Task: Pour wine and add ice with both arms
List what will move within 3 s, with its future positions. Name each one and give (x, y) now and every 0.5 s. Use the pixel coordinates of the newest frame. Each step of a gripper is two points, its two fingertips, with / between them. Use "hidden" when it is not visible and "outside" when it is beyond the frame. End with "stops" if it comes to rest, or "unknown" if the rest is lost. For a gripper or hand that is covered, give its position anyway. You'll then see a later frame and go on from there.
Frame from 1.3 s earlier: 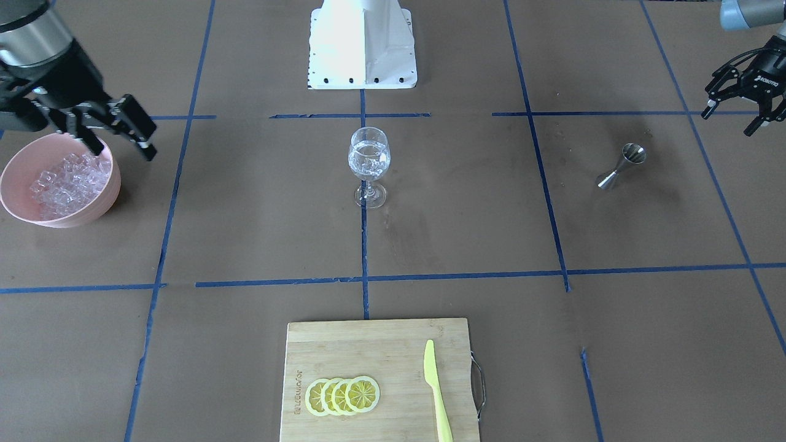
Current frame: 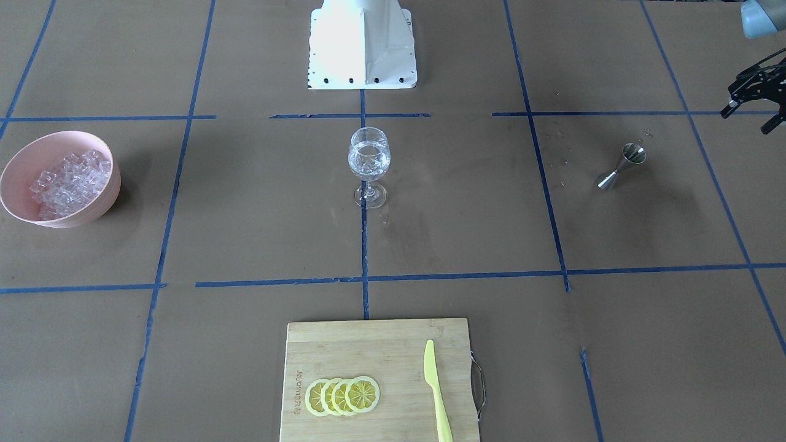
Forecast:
robot's left gripper: (760, 131)/(723, 116) (777, 128)/(736, 116) (764, 117)/(725, 103) outside/(742, 91) outside/(764, 104) outside/(767, 103) outside/(756, 108)

